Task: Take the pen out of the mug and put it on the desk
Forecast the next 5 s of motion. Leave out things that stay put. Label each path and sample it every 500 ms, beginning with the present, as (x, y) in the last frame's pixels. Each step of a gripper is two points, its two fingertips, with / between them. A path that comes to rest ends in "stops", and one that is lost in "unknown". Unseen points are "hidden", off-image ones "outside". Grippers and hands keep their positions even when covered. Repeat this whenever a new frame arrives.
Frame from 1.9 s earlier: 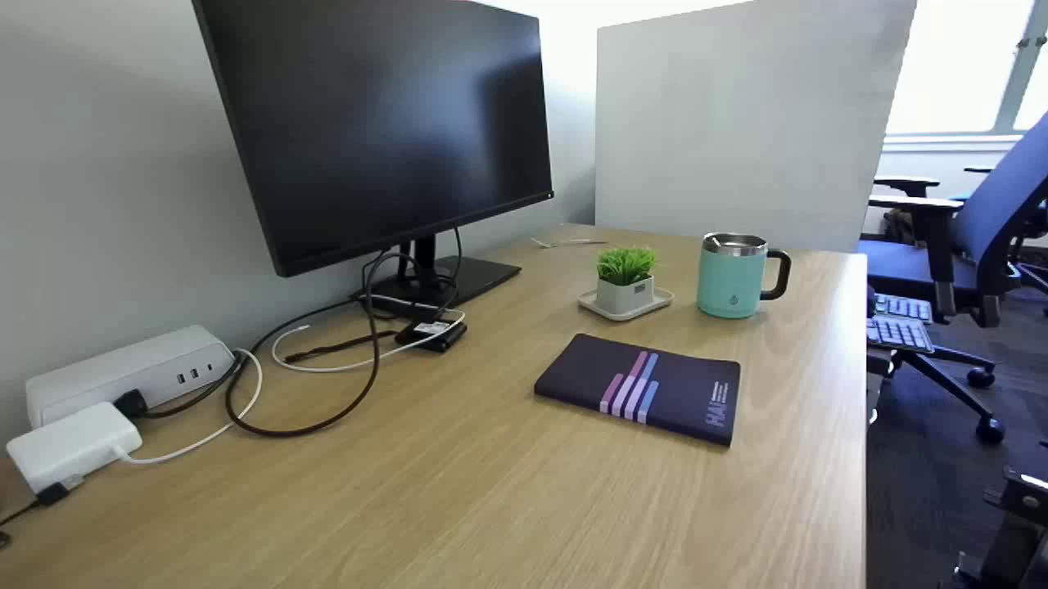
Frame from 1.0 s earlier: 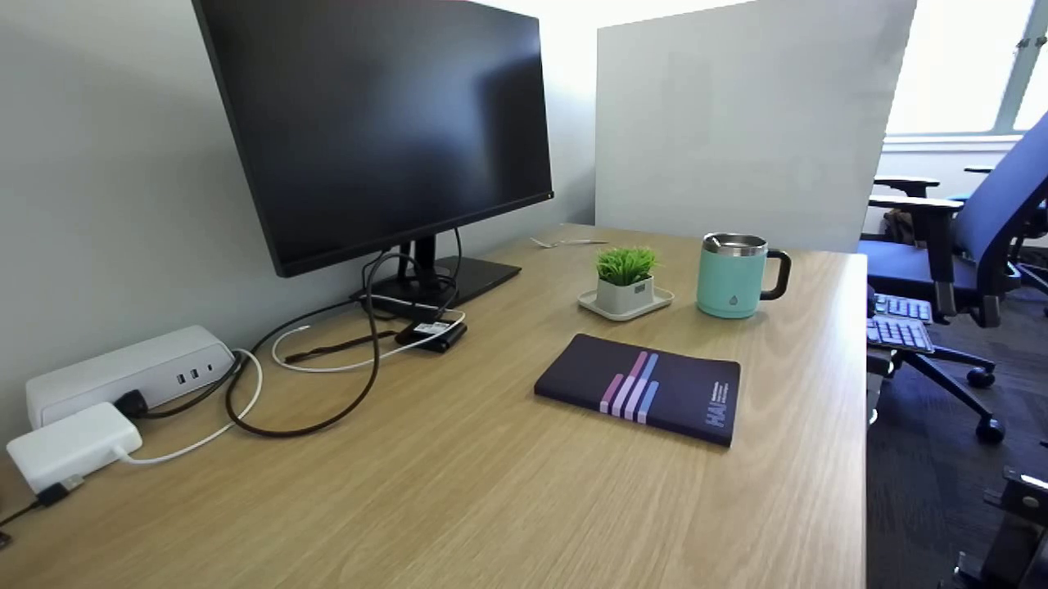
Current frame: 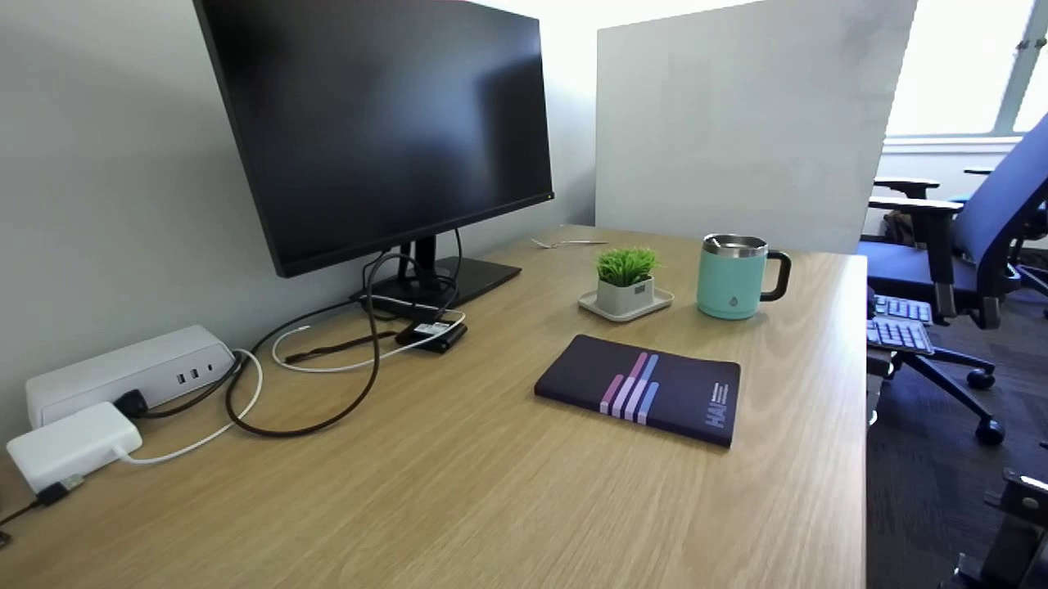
gripper: outside (716, 40)/outside (704, 111)/(635, 83) (726, 127)/(659, 105) (751, 144)/(683, 125) (766, 165)/(698, 147) (760, 195)/(695, 178) (754, 218)/(692, 201) (753, 230)/(691, 214) (752, 230)/(691, 214) (734, 230)/(672, 215)

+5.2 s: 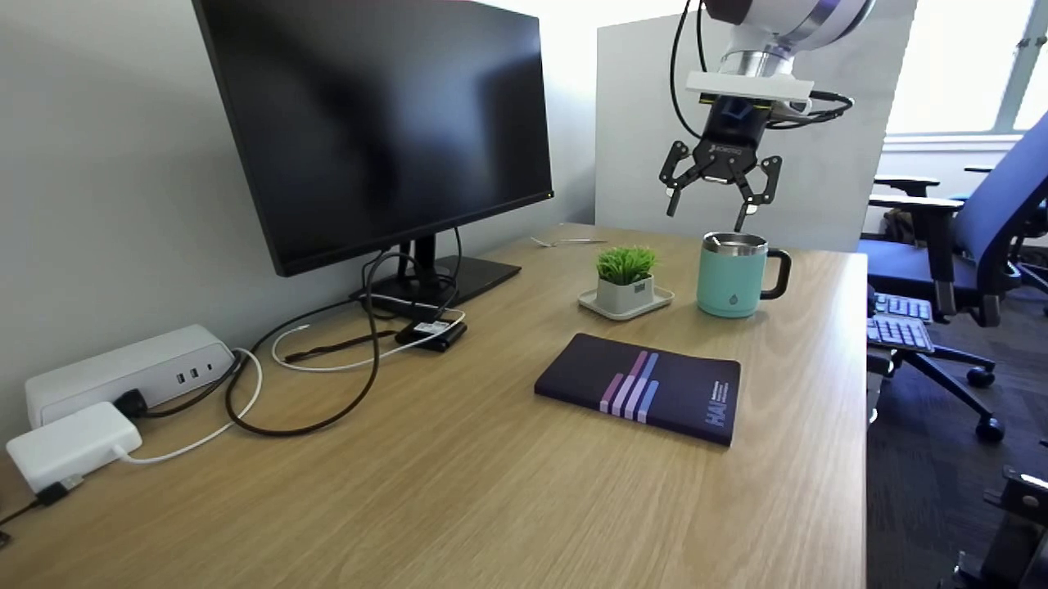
gold pen: (730, 268) (730, 268) (730, 268) (730, 268) (730, 268) (730, 268) (730, 268) (730, 268) (730, 267) (729, 263) (728, 244)
gripper: (735, 231)/(673, 217) (750, 238)/(690, 226) (747, 238)/(691, 226) (736, 239)/(708, 232) (735, 237)/(710, 231) (743, 237)/(717, 231) (744, 240)/(721, 235) (744, 253)/(723, 249) (736, 269)/(717, 265) (727, 270)/(719, 268) (725, 255)/(717, 253)

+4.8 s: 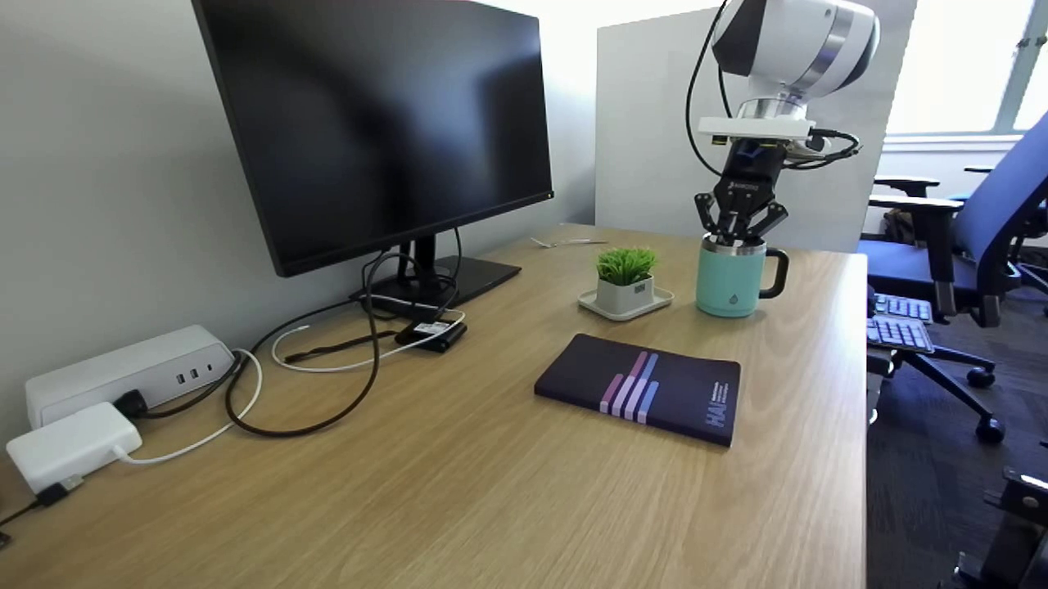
gold pen: (727, 260) (729, 221) (731, 182) (728, 163) (714, 185) (705, 218) (705, 263) (710, 307) (711, 323) (711, 333) (711, 342)
gripper: (725, 264)/(717, 262) (728, 233)/(720, 231) (733, 196)/(724, 194) (733, 155)/(724, 153) (726, 177)/(716, 176) (715, 216)/(706, 217) (719, 268)/(712, 270) (724, 309)/(719, 311) (723, 338)/(719, 341) (736, 341)/(718, 355) (741, 303)/(706, 327)

